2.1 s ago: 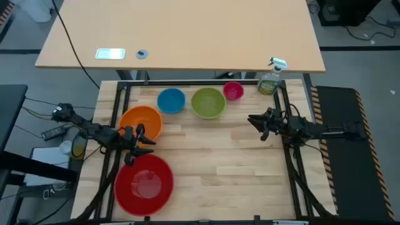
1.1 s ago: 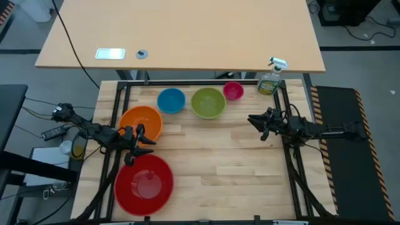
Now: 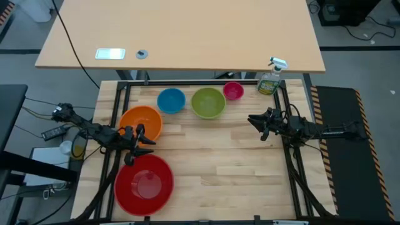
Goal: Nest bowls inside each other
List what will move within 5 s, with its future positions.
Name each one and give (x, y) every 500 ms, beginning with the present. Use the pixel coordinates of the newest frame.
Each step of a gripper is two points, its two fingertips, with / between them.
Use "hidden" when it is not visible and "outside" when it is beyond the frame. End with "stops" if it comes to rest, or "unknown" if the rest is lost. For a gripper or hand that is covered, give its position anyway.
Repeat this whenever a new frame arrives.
orange bowl: (141, 126) (141, 126) (141, 126) (141, 126) (141, 126) (141, 126) (142, 126) (150, 128) (157, 130) (160, 132) (168, 136)
robot's left gripper: (155, 145)/(153, 151) (153, 142)/(151, 149) (150, 141)/(147, 149) (151, 136)/(149, 144) (151, 137)/(150, 144) (143, 127)/(142, 134) stops
robot's right gripper: (248, 118)/(249, 115) (248, 118)/(249, 115) (252, 112)/(252, 110) (249, 105)/(249, 102) (195, 120)/(196, 115) (170, 128)/(171, 123) (154, 127)/(154, 123) (173, 135)/(173, 131) (173, 127)/(174, 123) (177, 121)/(181, 114) (179, 119)/(179, 118)

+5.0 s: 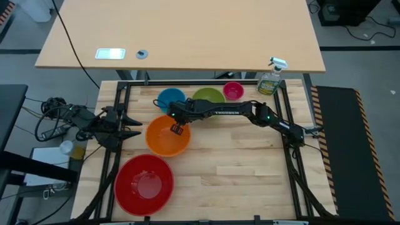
orange bowl: (168, 136) (174, 136) (181, 137) (183, 136) (183, 134) (183, 132) (180, 131) (177, 129) (174, 127) (170, 129) (160, 150)
robot's left gripper: (143, 126)/(142, 133) (143, 126)/(142, 133) (143, 125)/(142, 132) (147, 128)/(147, 134) (157, 134)/(157, 141) (164, 137)/(162, 143) (166, 138)/(164, 144) (165, 144)/(165, 144) (164, 144)/(163, 144) (160, 143)/(160, 143) (141, 171)/(141, 172)
robot's right gripper: (179, 119)/(179, 118) (184, 115)/(185, 114) (188, 114)/(188, 114) (190, 120)/(191, 118) (192, 115)/(193, 114) (191, 117)/(192, 115) (191, 120)/(192, 118) (191, 124)/(192, 123) (194, 118)/(195, 117) (195, 116)/(196, 114) (196, 130)/(197, 128)

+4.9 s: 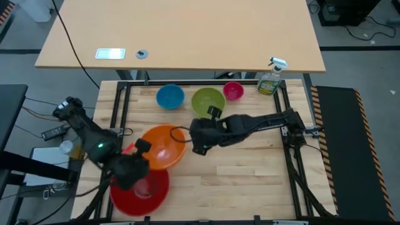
orange bowl: (162, 148) (153, 157) (152, 162) (155, 161) (158, 158) (162, 154) (166, 149) (168, 141) (169, 138) (164, 147) (151, 165)
red bowl: (139, 186) (136, 194) stops
robot's left gripper: (146, 167)/(146, 167) (135, 178)/(135, 178) (135, 176)/(134, 176) (134, 175)/(134, 175) (138, 171)/(138, 171) (143, 165)/(142, 166) (147, 160)/(147, 161) (151, 155)/(149, 157) (155, 154)/(148, 162) (151, 146)/(147, 156) (144, 129)/(142, 144)
robot's right gripper: (195, 128)/(196, 126) (196, 135)/(197, 132) (184, 158)/(183, 154) (180, 167)/(177, 156) (181, 168)/(179, 163) (183, 160)/(182, 159) (184, 158)/(182, 154) (186, 158)/(186, 157) (182, 157)/(182, 157) (182, 165)/(182, 165) (171, 186)/(170, 185)

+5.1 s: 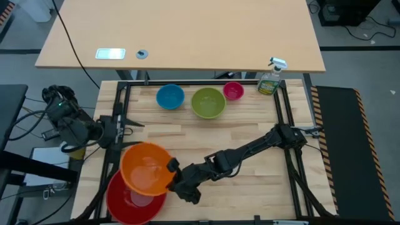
orange bowl: (148, 169) (139, 184) (152, 170) (158, 168) (159, 168) (159, 168) (159, 168) (159, 168) (159, 168) (160, 167) (161, 164)
red bowl: (136, 194) (136, 194) (155, 172) (158, 169) (159, 169) (159, 169) (159, 169) (159, 169) (159, 169) (159, 169) (161, 165)
green bowl: (208, 103) (208, 103) (208, 103) (208, 103) (208, 103) (208, 103) (208, 103) (208, 107) (198, 124) (178, 144) (164, 154)
robot's left gripper: (145, 126)/(144, 141) (147, 120)/(147, 134) (147, 120)/(147, 134) (147, 125)/(146, 138) (146, 125)/(147, 138) (148, 133)/(149, 145) (146, 130)/(147, 141) (146, 130)/(147, 141) (145, 130)/(147, 141) (144, 124)/(145, 135) (143, 119)/(145, 130)
robot's right gripper: (167, 189)/(167, 188) (160, 199)/(160, 198) (168, 188)/(167, 187) (174, 185)/(170, 180) (192, 157)/(190, 151) (199, 125)/(199, 119) (210, 121)/(211, 114) (213, 119)/(213, 119) (199, 143)/(199, 142) (178, 165)/(178, 164) (168, 173)/(167, 172)

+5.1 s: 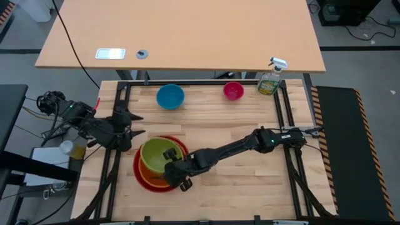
green bowl: (161, 156) (167, 163) stops
blue bowl: (170, 97) (170, 97) (170, 97) (170, 97) (170, 97) (170, 97) (170, 97) (170, 97) (170, 97) (170, 97) (177, 101)
robot's left gripper: (144, 119)/(145, 130) (144, 122)/(145, 133) (143, 124)/(144, 135) (142, 124)/(144, 135) (142, 124)/(144, 135) (142, 118)/(145, 129) (146, 114)/(149, 123) (157, 94)/(160, 100) (158, 88)/(161, 92) (153, 82)/(157, 86) (161, 88)/(164, 92)
robot's right gripper: (168, 173)/(168, 172) (171, 179)/(167, 171) (188, 155)/(187, 147) (182, 128)/(182, 121) (183, 108)/(183, 101) (180, 106)/(179, 97) (180, 105)/(180, 97) (190, 109)/(191, 102) (186, 118)/(187, 110) (184, 123)/(184, 115) (185, 123)/(185, 115)

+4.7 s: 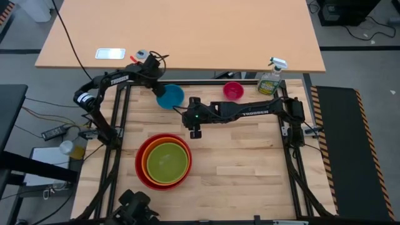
blue bowl: (170, 97) (182, 104) (187, 106) (192, 109) (193, 109) (200, 107) (189, 124) (172, 146) (168, 155) (169, 158) (169, 160)
robot's left gripper: (154, 85)/(158, 88) (166, 92)/(169, 96) (175, 97)/(176, 102) (174, 97)/(175, 102) (175, 96)/(176, 101) (174, 89)/(175, 94) (165, 94)/(166, 101) (157, 116)/(157, 123) (157, 124)/(156, 131) stops
robot's right gripper: (184, 123)/(184, 115) (190, 121)/(189, 114) (196, 117)/(196, 110) (197, 120)/(196, 113) (202, 121)/(200, 114) (204, 119)/(203, 118) (198, 133)/(198, 133) (177, 161)/(177, 160) (174, 172)/(173, 172) (174, 171)/(171, 164) (178, 172)/(175, 165)

